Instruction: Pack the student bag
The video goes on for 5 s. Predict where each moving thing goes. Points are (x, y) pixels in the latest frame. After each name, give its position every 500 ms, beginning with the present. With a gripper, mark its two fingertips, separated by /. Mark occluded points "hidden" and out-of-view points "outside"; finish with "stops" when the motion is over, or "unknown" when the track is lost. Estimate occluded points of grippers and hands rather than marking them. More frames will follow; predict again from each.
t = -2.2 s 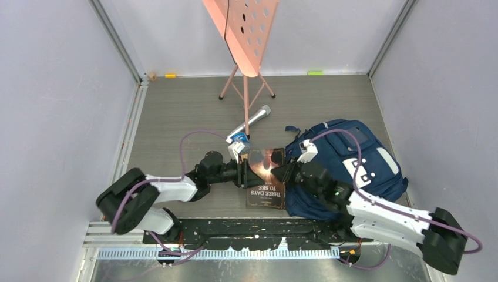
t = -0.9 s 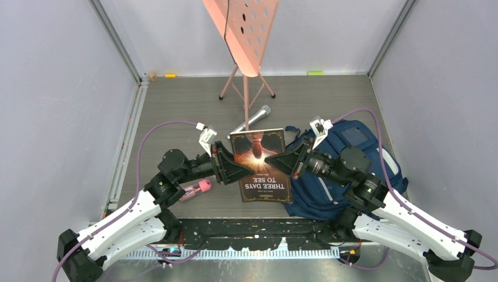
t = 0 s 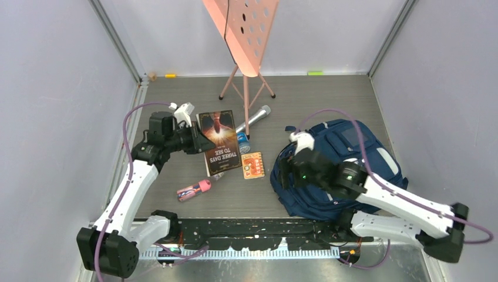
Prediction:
dark book titled Three Days to See: (219, 143) (217, 143) (217, 144) (217, 145) (230, 153) (258, 167) (284, 156) (304, 152) (307, 155) (308, 155) hidden
navy blue backpack: (338, 169) (340, 169) (340, 169) (341, 169) (337, 167) (330, 163) (325, 162) stops
robot's left gripper: (214, 145)/(215, 145) (210, 146)/(212, 146) (210, 146)/(212, 146) (211, 147)/(212, 147) (216, 150)/(217, 150) (250, 169)/(251, 169) (278, 155)/(279, 155) (300, 156)/(301, 156) (287, 156)/(302, 157) (288, 162)/(296, 164) (306, 164)/(310, 165)
robot's right gripper: (278, 178)/(298, 172) (287, 196)/(304, 185) (293, 204)/(306, 195) (301, 202)/(312, 195) (303, 183)/(303, 182) (309, 147)/(310, 147) stops

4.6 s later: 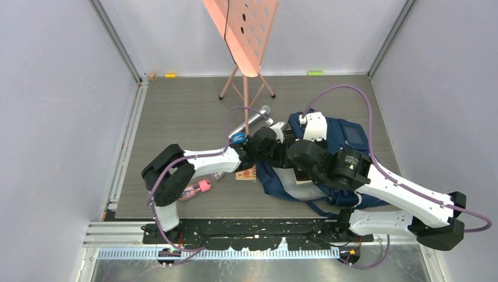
navy blue backpack: (324, 162) (324, 162) (322, 162) (322, 164) (321, 165) (321, 165) (321, 165) (327, 165) (332, 161) (332, 156) (332, 153)
robot's left gripper: (291, 164)/(297, 165) (308, 164)/(312, 165) (288, 161)/(304, 168) (256, 163)/(275, 171) (249, 158)/(268, 160) (257, 147)/(274, 148) (264, 152)/(273, 153) (271, 159)/(272, 159) (276, 174)/(278, 175) (287, 177)/(289, 178) (278, 173)/(294, 181)
robot's right gripper: (307, 148)/(308, 148) (308, 148)/(309, 148) (310, 147)/(311, 147) (305, 151)/(306, 151) (283, 171)/(298, 168) (292, 149)/(317, 150) (321, 147)/(344, 157) (320, 156)/(341, 165) (323, 148)/(332, 151) (308, 126)/(318, 127) (324, 127)/(347, 136)

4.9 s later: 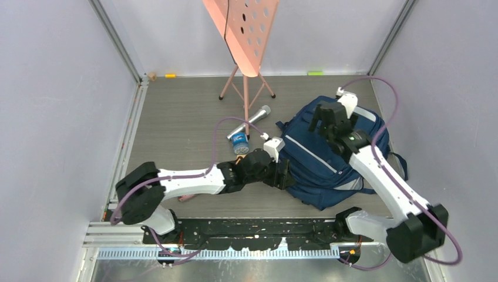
robot's left gripper: (281, 175)/(295, 180) (265, 151)/(282, 156) (271, 146)/(288, 151) (283, 162)/(293, 166) (290, 178)/(305, 187) (252, 162)/(271, 173) (231, 164)/(250, 170) (233, 166)/(252, 173) (256, 152)/(271, 163) (276, 151)/(283, 158) (283, 150)/(287, 154)
robot's right gripper: (315, 123)/(338, 130) (330, 154)/(353, 165) (328, 164)/(343, 174) (336, 167)/(340, 168) (333, 145)/(350, 150) (302, 145)/(324, 146) (280, 160)/(300, 155) (298, 156)/(300, 155) (311, 145)/(313, 145) stops

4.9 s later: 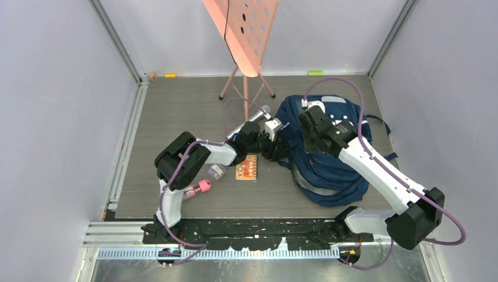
robot's left gripper: (282, 150)/(287, 155) (287, 152)/(287, 152) (285, 154)/(286, 155) (285, 160)/(286, 161) (285, 161)/(286, 162) (286, 165)/(290, 168) (280, 156)/(284, 160) (283, 157)/(287, 162) (288, 158)/(289, 159) (290, 165)/(291, 166) (298, 177)/(298, 177)

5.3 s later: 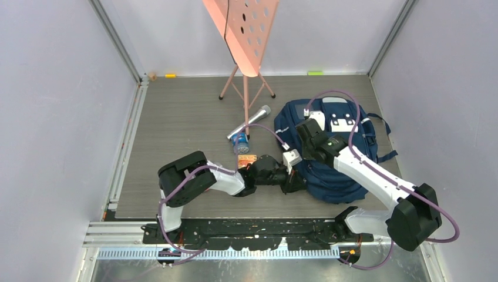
navy blue backpack: (326, 150) (327, 148) (325, 147) (324, 146) (323, 146) (319, 149) (315, 150) (314, 149) (317, 146) (320, 143) (321, 143)
robot's left gripper: (307, 186)/(307, 187) (313, 192)/(314, 193) (291, 183)/(292, 183) (290, 182)/(291, 183) (290, 182)/(291, 183) (304, 187)/(305, 187) (311, 197)/(316, 200) (284, 175)/(298, 178) (280, 163)/(293, 167) (275, 150)/(288, 163) (263, 149)/(269, 159)
robot's right gripper: (309, 151)/(311, 151) (306, 149)/(307, 149) (307, 130)/(331, 133) (339, 139)/(360, 151) (344, 147)/(360, 161) (342, 158)/(342, 158) (344, 158)/(345, 158) (343, 149)/(343, 149) stops

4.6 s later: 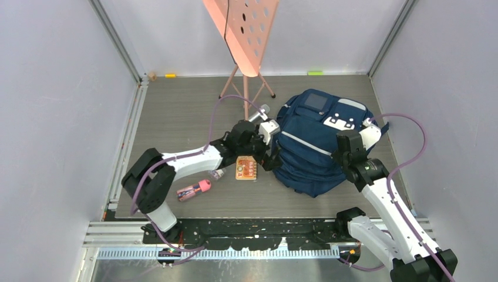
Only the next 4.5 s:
robot's left gripper: (270, 148)/(282, 163) (264, 153)/(269, 162) (273, 155)/(277, 162) (279, 162)/(279, 163) (279, 169)/(279, 169) (280, 178)/(281, 179) (296, 192)/(297, 193) (323, 195)/(323, 195) (301, 183)/(315, 192) (279, 173)/(295, 176)
robot's right gripper: (339, 151)/(339, 152) (339, 150)/(339, 150) (339, 149)/(339, 149) (340, 149)/(340, 149) (342, 149)/(343, 149) (345, 151)/(345, 151) (346, 154)/(347, 154) stops

